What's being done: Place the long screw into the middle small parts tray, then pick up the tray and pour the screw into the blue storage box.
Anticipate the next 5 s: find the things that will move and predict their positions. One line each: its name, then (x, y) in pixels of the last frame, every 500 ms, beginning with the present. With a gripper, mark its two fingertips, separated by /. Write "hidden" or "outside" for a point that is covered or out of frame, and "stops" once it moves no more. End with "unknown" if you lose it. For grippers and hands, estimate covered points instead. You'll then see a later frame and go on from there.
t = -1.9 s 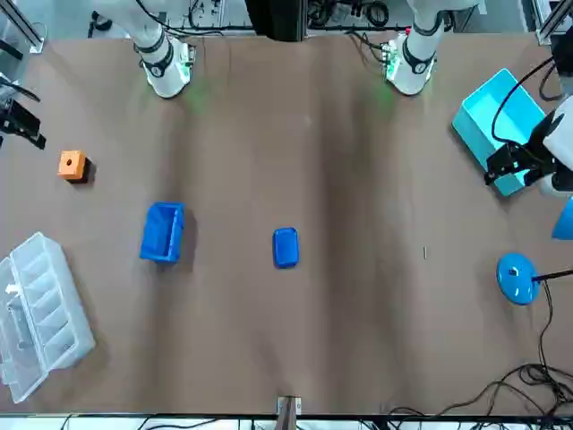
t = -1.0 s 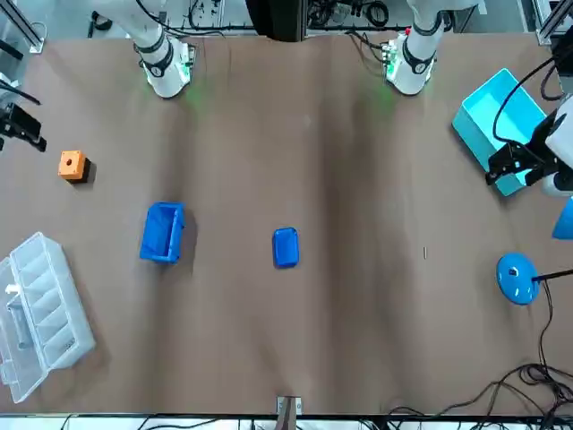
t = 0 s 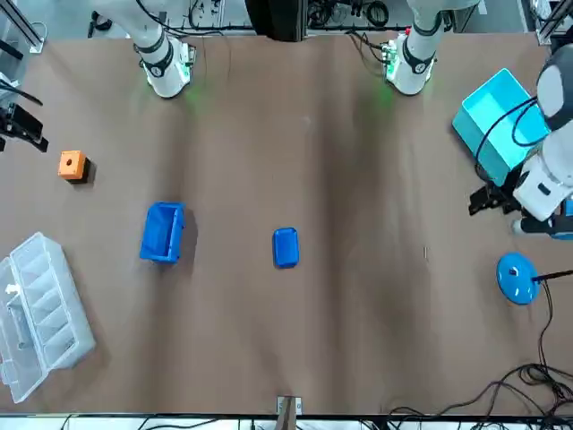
long screw: (425, 253) (425, 253) (425, 253) (425, 253) (425, 253) (425, 253) (425, 252) (425, 252) (423, 253) (407, 251) (362, 239)
right gripper: (470, 215)/(470, 203) (445, 240)/(444, 228) (430, 252)/(429, 240) (420, 258)/(418, 245) (416, 258)/(415, 247) (418, 258)/(417, 248) (420, 257)/(419, 249) (422, 256)/(421, 249) (421, 257)/(420, 251) (405, 255)/(404, 249) (360, 242)/(359, 237)

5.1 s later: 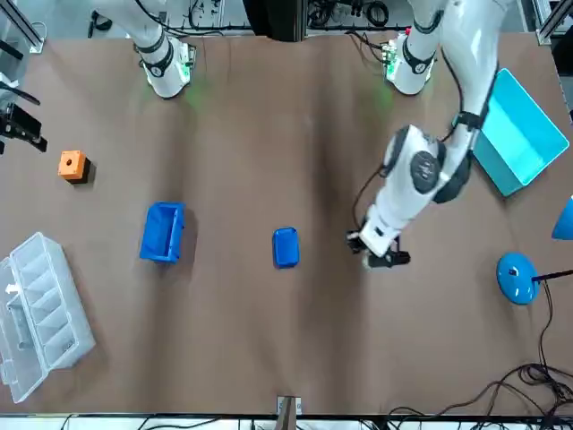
long screw: (352, 236) hidden hidden hidden hidden (279, 252) stops
left gripper: (45, 151)/(47, 142) (44, 151)/(47, 142) (44, 151)/(47, 142) (45, 151)/(47, 142) (47, 151)/(49, 142) (117, 173)/(115, 158) (177, 207)/(174, 191) (228, 229)/(225, 214) (267, 234)/(264, 220) (281, 234)/(280, 221) (281, 236)/(280, 224)
right gripper: (350, 239)/(349, 234) (312, 233)/(312, 228) (290, 238)/(290, 233) (279, 241)/(279, 235) (277, 244)/(277, 234) (314, 238)/(313, 224) (379, 224)/(377, 208) (437, 192)/(435, 177) (462, 159)/(461, 147) (471, 164)/(469, 154) (475, 179)/(474, 169)

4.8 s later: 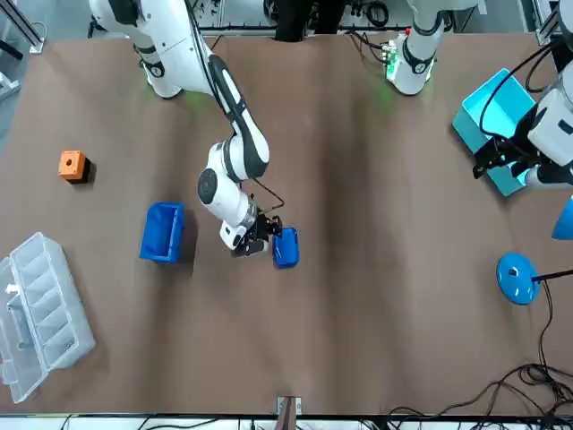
long screw: (279, 252) (279, 252) (279, 252) (279, 252) (280, 252) (282, 251) (282, 252) (277, 258) (253, 260) (202, 252) (164, 240)
small blue parts tray: (286, 247) (286, 247) (286, 247) (286, 247) (287, 247) (288, 247) (289, 248) (284, 254) (259, 257) (208, 249) (170, 235)
left gripper: (281, 236)/(280, 223) (280, 238)/(279, 226) (279, 238)/(278, 228) (280, 238)/(279, 228) (281, 237)/(280, 230) (282, 237)/(282, 232) (281, 238)/(281, 234) (275, 245)/(275, 241) (248, 248)/(248, 244) (196, 243)/(196, 239) (158, 233)/(158, 229)

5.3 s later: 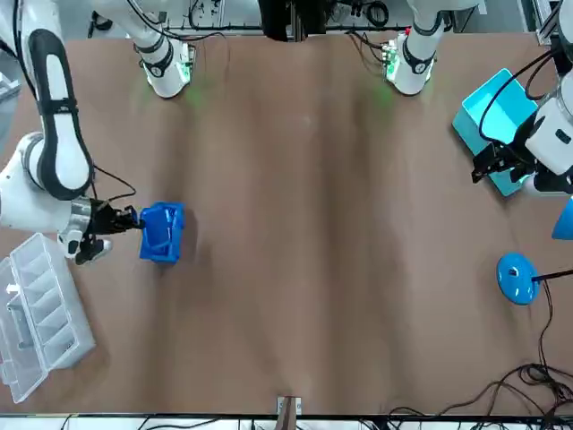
long screw: (150, 231) (133, 226) (139, 230) (145, 234) (149, 236) hidden hidden hidden hidden hidden hidden
small blue parts tray: (156, 227) (138, 219) (137, 225) (137, 231) (139, 234) (139, 234) (146, 232) (148, 229) (151, 227) (150, 225) (168, 226)
left gripper: (144, 226)/(144, 222) (126, 220)/(126, 217) (126, 224)/(127, 220) (126, 227)/(127, 223) (128, 228)/(129, 225) (128, 227)/(129, 224) (133, 226)/(134, 223) (135, 224)/(136, 221) (138, 222)/(139, 219) (137, 220)/(138, 217) (155, 221)/(156, 217)

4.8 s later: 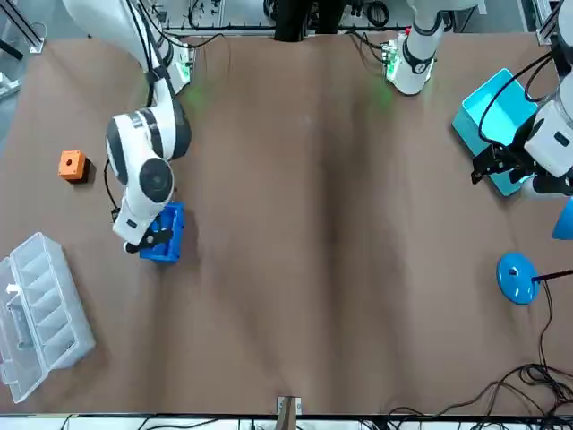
small blue parts tray: (149, 224) (198, 229) (248, 234) (289, 235) (299, 239) (297, 245) stops
left gripper: (135, 219)/(136, 216) (186, 223)/(186, 220) (236, 227)/(237, 223) (280, 228)/(280, 224) (291, 232)/(291, 228) (290, 238)/(290, 231) (268, 240)/(268, 229) (194, 228)/(193, 215) (112, 202)/(111, 184) (73, 174)/(75, 164) (52, 163)/(55, 153)

